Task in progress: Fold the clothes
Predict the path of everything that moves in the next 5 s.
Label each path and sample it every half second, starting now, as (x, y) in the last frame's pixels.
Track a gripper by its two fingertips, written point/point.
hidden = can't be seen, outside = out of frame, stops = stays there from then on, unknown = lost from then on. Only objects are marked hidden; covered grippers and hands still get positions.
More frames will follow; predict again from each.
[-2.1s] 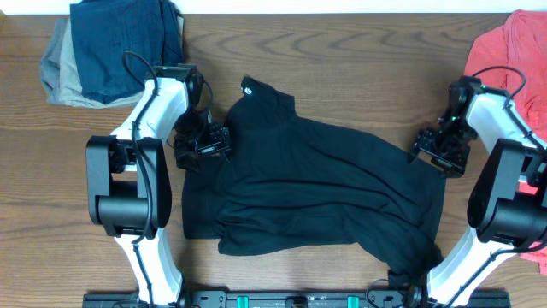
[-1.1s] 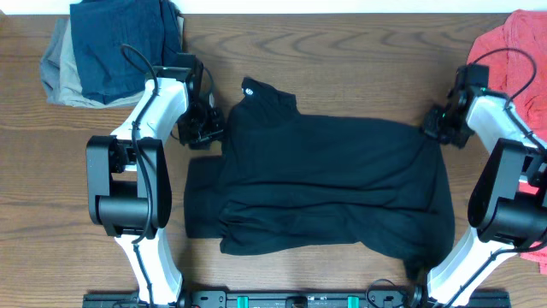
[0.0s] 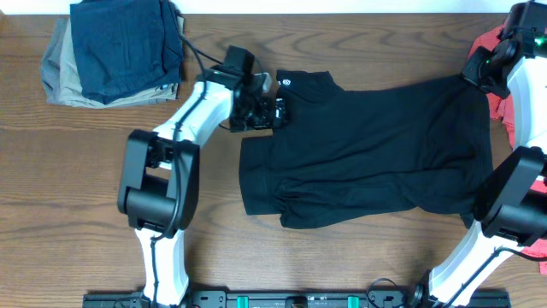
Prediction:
black t-shirt: (373, 149) (373, 149) (371, 147) (326, 127) stops
robot's left gripper: (256, 124)/(289, 122) (266, 122)/(287, 122) (267, 117)/(268, 117) (190, 91)/(211, 88) (173, 93)/(213, 85) (169, 134)/(213, 124) (199, 159)/(242, 154) (262, 158)/(300, 152) (270, 162)/(302, 151) (266, 172)/(294, 157) (258, 167)/(284, 151)
robot's right gripper: (475, 80)/(475, 80) (473, 86)/(473, 86) (473, 88)/(473, 88) (449, 54)/(468, 65) (431, 80)/(469, 100) (427, 112)/(468, 133) (416, 132)/(461, 150) (400, 160)/(442, 178) (398, 165)/(438, 183) stops

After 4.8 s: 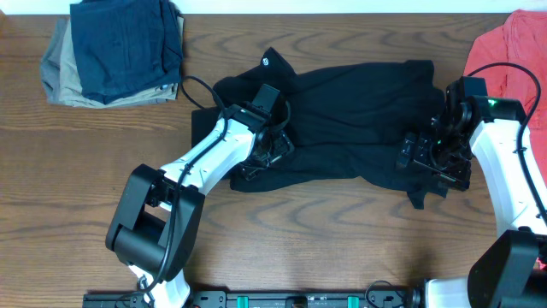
robot's left gripper: (260, 169)/(287, 152) (259, 162)/(267, 158) (256, 158)/(257, 157) (245, 164)/(269, 149) (255, 157)/(262, 153) (258, 156)/(258, 156) (257, 158)/(258, 158) (254, 157)/(255, 157) (237, 167)/(261, 158) (233, 163)/(272, 166) (203, 149)/(242, 153)
robot's right gripper: (398, 166)/(438, 184) (401, 167)/(441, 187) (420, 167)/(458, 193) (408, 191)/(441, 217) (407, 179)/(438, 205) (412, 174)/(436, 193) (413, 181)/(431, 196) (419, 192)/(425, 196) (431, 189)/(432, 190) stops

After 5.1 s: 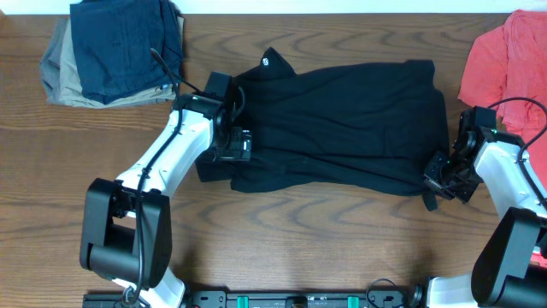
black t-shirt: (327, 127) (327, 127) (327, 127) (327, 127) (327, 127) (327, 127) (328, 127) (330, 129) (332, 131) (336, 134) (334, 127)
robot's left gripper: (206, 152)/(244, 154) (218, 161)/(250, 163) (231, 157)/(258, 159) (246, 157)/(247, 157) (243, 148)/(244, 148) (242, 151)/(242, 151) (241, 151)/(242, 151) (241, 152)/(242, 152) (235, 163)/(236, 163) (239, 181)/(240, 181) (239, 152)/(240, 152)
robot's right gripper: (432, 188)/(436, 191) (432, 189)/(436, 192) (432, 190)/(436, 193) (431, 190)/(437, 194) (430, 190)/(439, 196) (415, 197)/(452, 221) (409, 195)/(443, 218) (426, 200)/(426, 200) (446, 201)/(446, 201) (451, 201)/(451, 201) (451, 186)/(451, 186)

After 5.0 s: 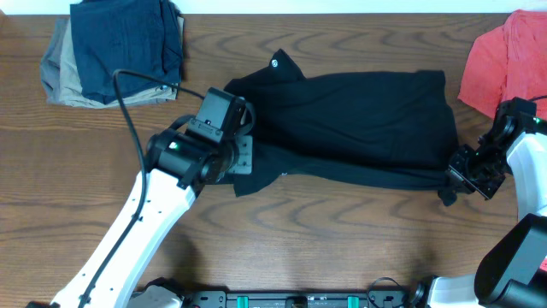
black t-shirt: (334, 127) (329, 122) (325, 121) (324, 121) (324, 121) (324, 121) (316, 129) (307, 138) (302, 140) stops
robot's left gripper: (239, 152)/(240, 152) (242, 134)/(243, 134) (238, 123)/(239, 123) (216, 126)/(245, 124) (224, 158)/(250, 156) (239, 170)/(263, 169) (242, 181)/(243, 181) (218, 193)/(219, 193) (208, 191)/(209, 191) stops
robot's right gripper: (451, 186)/(451, 186) (455, 152)/(455, 152) (437, 137)/(438, 139) (427, 124)/(463, 144) (414, 151)/(451, 172) (407, 161)/(441, 181) (415, 161)/(441, 176) (413, 168)/(441, 184) (395, 180)/(417, 187) (383, 180)/(407, 184) (393, 176)/(395, 176)

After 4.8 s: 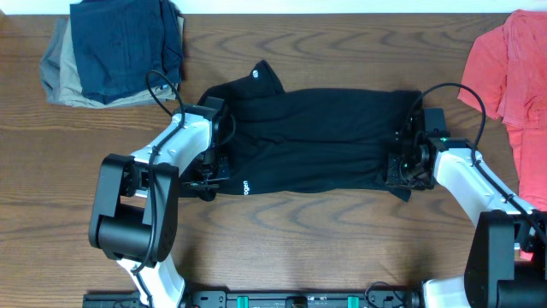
black t-shirt: (302, 141) (302, 141) (302, 139) (302, 137) (303, 138) (303, 140) (301, 141) (299, 141) (299, 141) (297, 146) (293, 159)
robot's left gripper: (206, 190)/(207, 190) (206, 190)/(207, 190) (206, 190)/(207, 190) (207, 189)/(208, 189) (205, 191)/(206, 191) (212, 172)/(213, 172) (182, 186)/(215, 183) (235, 158)/(236, 158) (230, 171)/(231, 171) (208, 181)/(209, 180) (201, 223)/(202, 223)
robot's right gripper: (386, 178)/(402, 181) (399, 175)/(399, 175) (414, 156)/(414, 156) (422, 153)/(422, 153) (419, 150)/(436, 156) (386, 154)/(400, 157) (361, 161)/(392, 166) (371, 158)/(371, 158) (368, 172)/(368, 172) (384, 184)/(384, 184) (398, 203)/(398, 203)

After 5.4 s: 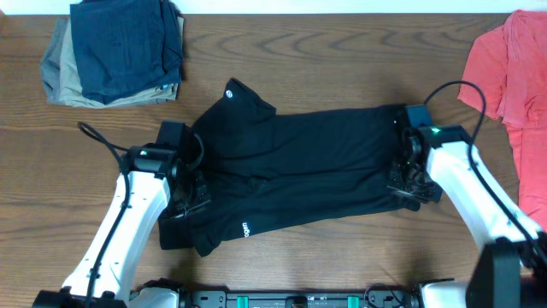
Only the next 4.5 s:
robot's left gripper: (192, 211)/(198, 208) (198, 199)/(222, 189) (210, 182)/(231, 172) (211, 178)/(230, 169) (184, 200)/(201, 192) (198, 210)/(213, 203) (195, 227)/(200, 224) (183, 227)/(187, 224) (182, 223)/(189, 219) (182, 221)/(189, 217)
robot's right gripper: (406, 195)/(414, 197) (378, 167)/(409, 176) (375, 170)/(407, 178) (375, 171)/(408, 179) (375, 170)/(408, 178) (379, 170)/(400, 175) (373, 175)/(403, 182) (374, 167)/(406, 174) (382, 171)/(399, 173) (410, 176)/(434, 180)

